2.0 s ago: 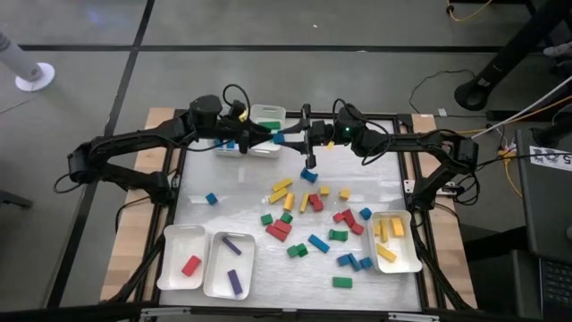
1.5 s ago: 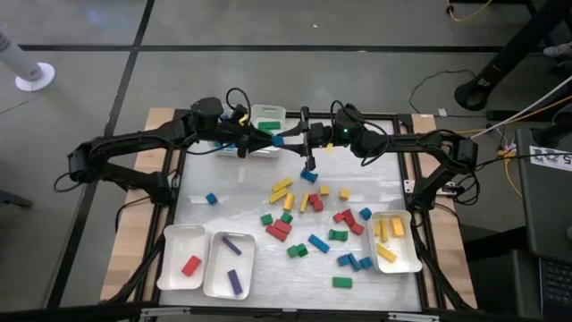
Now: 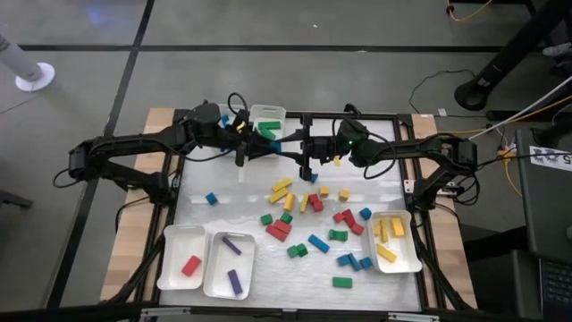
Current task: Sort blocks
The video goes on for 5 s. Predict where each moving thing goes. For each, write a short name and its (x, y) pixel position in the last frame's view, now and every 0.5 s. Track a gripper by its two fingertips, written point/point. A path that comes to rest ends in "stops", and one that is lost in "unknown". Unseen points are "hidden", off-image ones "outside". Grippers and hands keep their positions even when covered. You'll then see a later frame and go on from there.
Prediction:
short blue block: (275, 147) (276, 145) (276, 143) (269, 126) (238, 139) (230, 143) stops
robot's left gripper: (277, 145)/(276, 150) (277, 147)/(276, 147) (277, 146)/(277, 146) (271, 124)/(271, 125) (239, 115)/(239, 115) (232, 123)/(234, 125) (231, 131)/(235, 136) (231, 131)/(236, 137) (231, 132)/(236, 137) (232, 132)/(237, 138) (245, 137)/(248, 144)
robot's right gripper: (275, 151)/(275, 141) (275, 152)/(275, 142) (274, 150)/(275, 134) (286, 139)/(290, 122) (312, 173)/(313, 160) (321, 188)/(326, 180) (320, 196)/(328, 188) (313, 208)/(323, 202) (314, 208)/(324, 202) (315, 209)/(321, 205) (304, 203)/(309, 197)

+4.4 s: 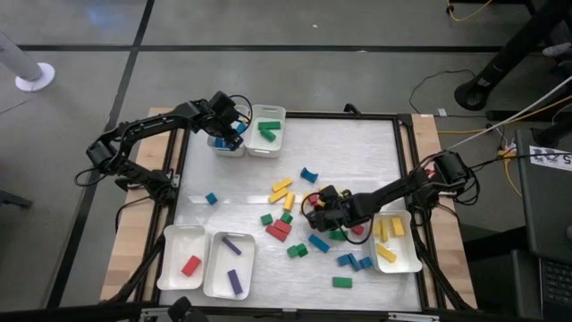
red cube: (318, 206) hidden hidden (297, 179) (297, 181) (297, 183) (297, 184) (296, 184) (295, 183) (292, 183) (290, 183)
robot's left gripper: (231, 132)/(236, 137) (244, 136)/(247, 143) (255, 157)/(256, 166) (265, 184)/(263, 194) (283, 182)/(280, 192) (291, 182)/(288, 192) (291, 181)/(289, 191) (291, 181)/(289, 191) stops
robot's right gripper: (316, 207)/(321, 203) (306, 207)/(311, 202) (297, 193)/(299, 186) (293, 185)/(294, 180) (292, 187)/(292, 182) (292, 187)/(292, 182) (295, 189)/(295, 184) (292, 187)/(292, 182) (293, 188)/(292, 182) (289, 185)/(288, 180) (288, 185)/(287, 180)

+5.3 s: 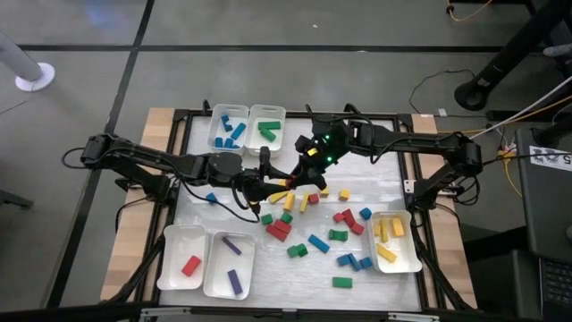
red cube: (290, 183) (289, 185) (282, 196) (238, 235) hidden hidden hidden hidden hidden hidden hidden
robot's left gripper: (292, 180)/(290, 187) (291, 183)/(289, 189) (283, 193)/(281, 200) (240, 232)/(237, 238) (194, 246)/(196, 253) (195, 246)/(198, 254) (197, 246)/(200, 255) (204, 241)/(206, 251) (206, 240)/(207, 250) stops
robot's right gripper: (288, 184)/(287, 179) (287, 186)/(286, 180) (283, 190)/(283, 182) (284, 191)/(284, 183) (287, 200)/(288, 188) (296, 208)/(299, 195) (308, 207)/(309, 193) (312, 204)/(311, 191) (315, 204)/(315, 191) (314, 203)/(313, 191) (313, 203)/(313, 196)

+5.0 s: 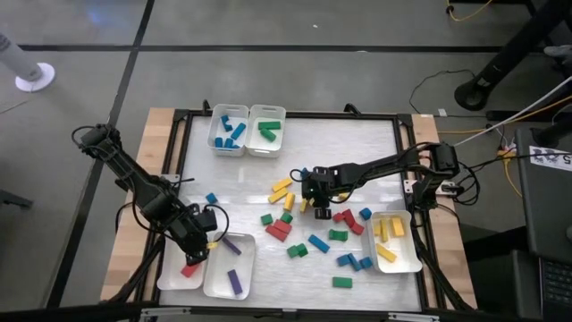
red cube: hidden hidden (282, 202) (279, 207) (278, 210) (278, 210) (277, 211) (277, 211) (276, 212) (273, 216) (262, 224)
robot's left gripper: (208, 238)/(209, 248) (218, 226)/(220, 236) (243, 207)/(243, 219) (260, 201)/(259, 212) (275, 201)/(274, 211) (283, 202)/(280, 212) (283, 204)/(282, 210) (283, 204)/(282, 210) (281, 208)/(279, 215) (279, 212)/(278, 219) (272, 217)/(270, 225)
robot's right gripper: (313, 203)/(313, 196) (307, 201)/(307, 194) (282, 208)/(280, 200) (278, 216)/(276, 209) (278, 216)/(276, 208) (278, 215)/(275, 208) (278, 216)/(276, 208) (278, 216)/(275, 208) (278, 215)/(275, 208) (277, 215)/(275, 207) (283, 217)/(281, 205)

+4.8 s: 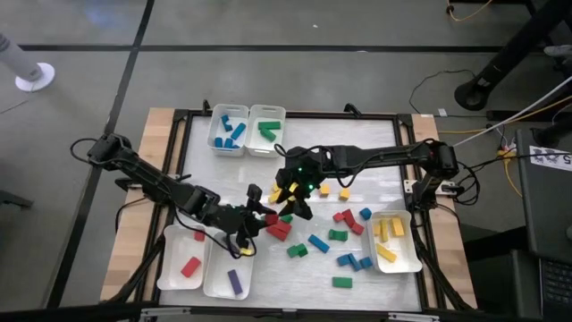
red cube: (271, 219) (248, 232) hidden hidden hidden hidden hidden hidden hidden hidden hidden
robot's left gripper: (276, 214)/(274, 221) (253, 228)/(251, 235) (200, 268)/(200, 274) (181, 260)/(184, 266) (184, 256)/(187, 262) (184, 250)/(187, 256) (184, 246)/(189, 254) (185, 247)/(189, 256) (185, 248)/(189, 256) (194, 242)/(197, 250) (207, 227)/(209, 237)
robot's right gripper: (279, 216)/(277, 204) (291, 213)/(291, 200) (287, 219)/(288, 206) (285, 238)/(285, 224) (293, 252)/(290, 237) (296, 258)/(292, 243) (293, 258)/(289, 242) (293, 257)/(290, 242) (293, 257)/(290, 245) (283, 240)/(280, 232) (260, 165)/(259, 156)

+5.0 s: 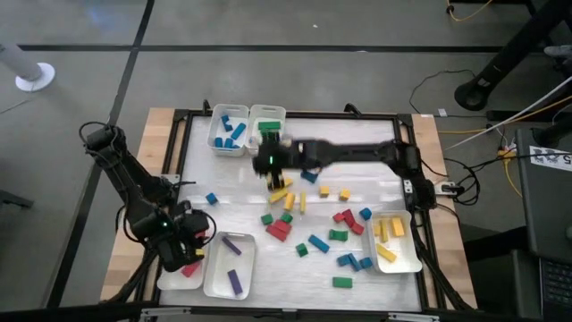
blue cube: (211, 199) (211, 199) hidden hidden hidden hidden hidden (247, 157) (243, 143) (243, 135) (243, 131)
robot's left gripper: (207, 227)/(209, 237) (216, 216)/(217, 225) (207, 192)/(212, 199) (210, 192)/(214, 200) (211, 194)/(215, 201) (206, 195)/(209, 200) (223, 193)/(226, 197) (244, 165)/(246, 170) (242, 141)/(245, 146) (241, 138)/(244, 143) (241, 125)/(245, 129)
robot's right gripper: (260, 165)/(259, 156) (266, 130)/(268, 121) (267, 137)/(269, 129) (288, 162)/(289, 152) (293, 177)/(292, 167) (318, 198)/(315, 188) (336, 187)/(336, 177) (343, 206)/(346, 197) (345, 213)/(351, 206) stops

